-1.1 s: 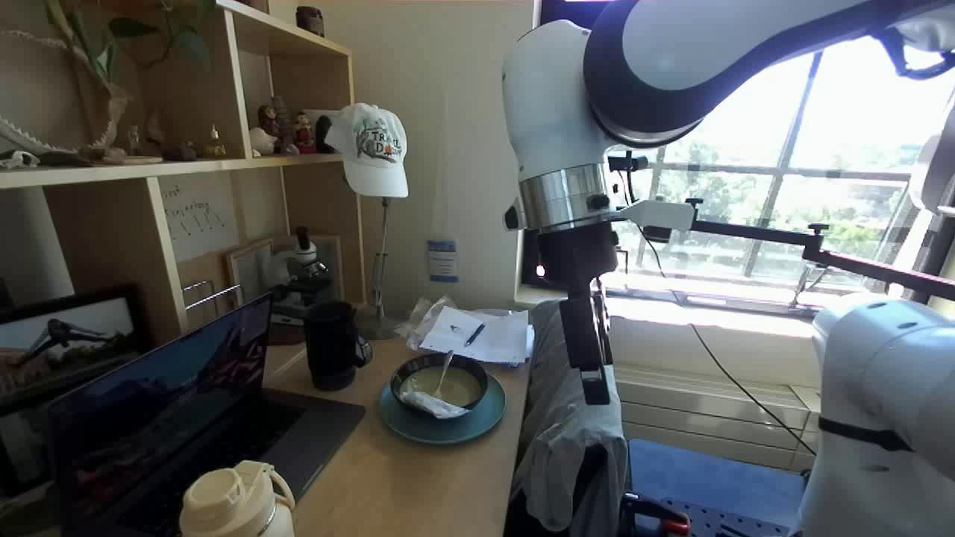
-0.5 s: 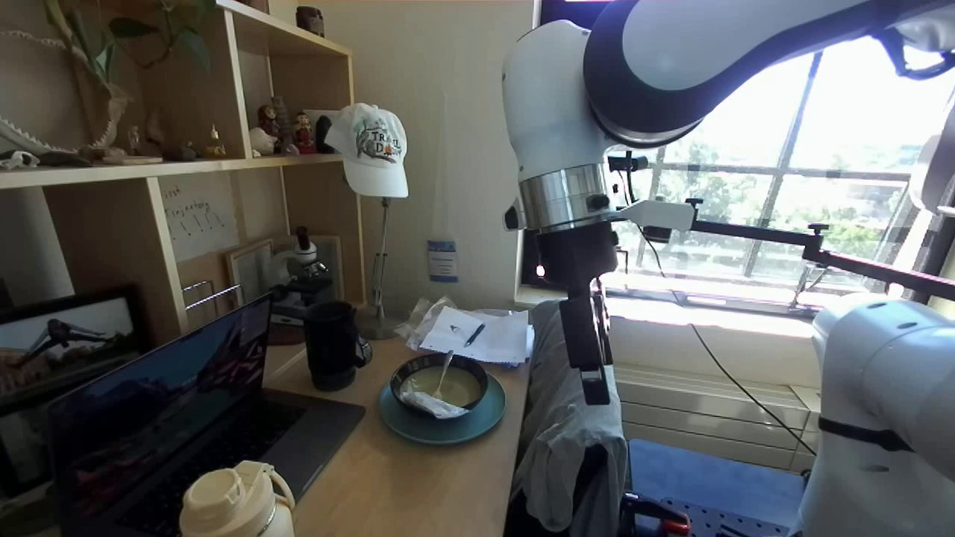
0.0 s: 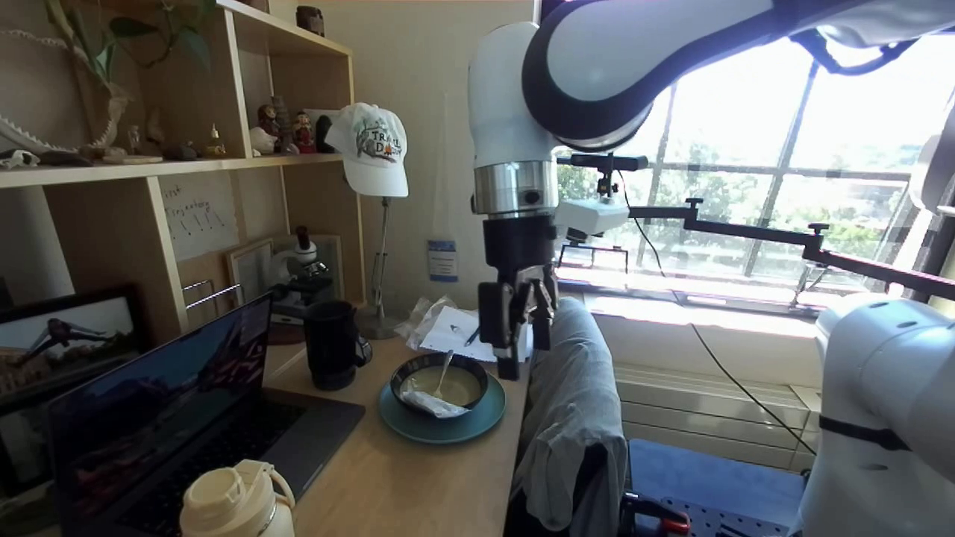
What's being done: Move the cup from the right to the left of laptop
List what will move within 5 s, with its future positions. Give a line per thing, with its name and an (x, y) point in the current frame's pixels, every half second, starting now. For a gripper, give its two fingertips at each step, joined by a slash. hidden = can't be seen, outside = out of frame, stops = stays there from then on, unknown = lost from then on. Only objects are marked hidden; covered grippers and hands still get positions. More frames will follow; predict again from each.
gripper: (540, 351)/(510, 379) (450, 304)/(399, 314) (413, 272)/(359, 273) (400, 271)/(349, 268) (398, 275)/(349, 271) (400, 283)/(351, 279) (395, 297)/(348, 294) (379, 300)/(335, 296) (377, 309)/(335, 305) (372, 319)/(340, 316) (359, 323)/(351, 323)

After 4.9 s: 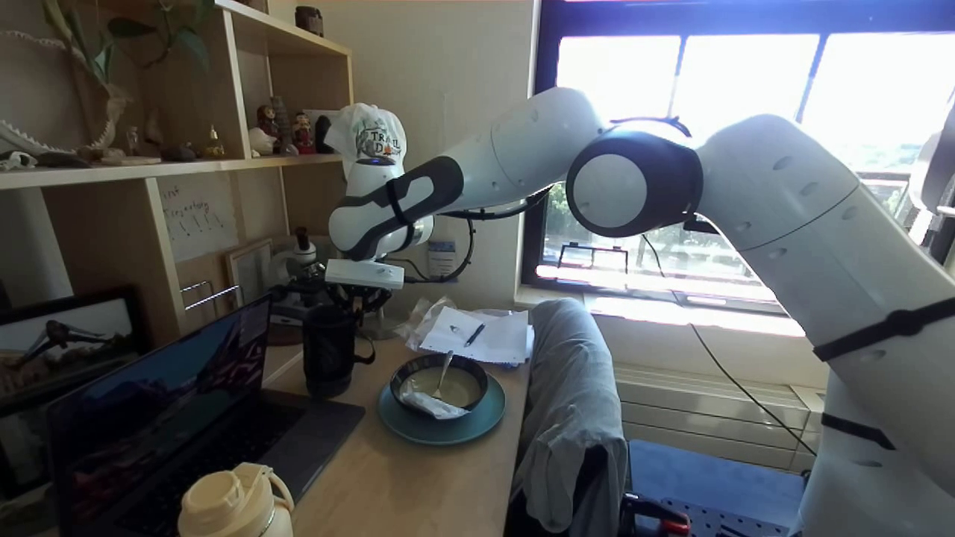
black cup with handle: (331, 352) (330, 344) (272, 353) (210, 364) (144, 400) (73, 500) (68, 525) stops
gripper: (361, 323)/(349, 322) (356, 319)/(352, 319) (344, 274)/(340, 274) (283, 270)/(277, 271) (191, 330)/(182, 331) (132, 443)/(122, 448) (115, 510)/(105, 516) (113, 501)/(66, 528) (119, 419)/(1, 466) (183, 294)/(83, 309) (242, 247)/(158, 249)

